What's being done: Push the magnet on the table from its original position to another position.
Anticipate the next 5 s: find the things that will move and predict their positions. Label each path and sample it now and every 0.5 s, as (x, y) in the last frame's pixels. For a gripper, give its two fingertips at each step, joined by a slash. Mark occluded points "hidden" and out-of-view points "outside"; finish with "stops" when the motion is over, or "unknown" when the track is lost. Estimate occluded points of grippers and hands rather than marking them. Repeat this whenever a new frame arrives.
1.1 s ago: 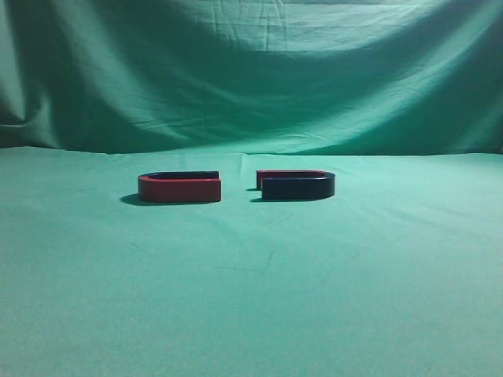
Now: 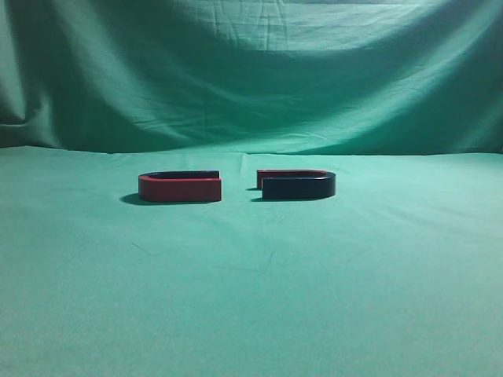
red and blue horseshoe magnet: (296, 185) (296, 185) (296, 185) (296, 185) (293, 185) (276, 185) (259, 185) stops
robot's right gripper: outside outside outside (404, 108)/(404, 108) (351, 173)/(351, 173) (330, 190)/(330, 190) (297, 172)/(297, 172) (298, 79)/(298, 79) outside outside outside

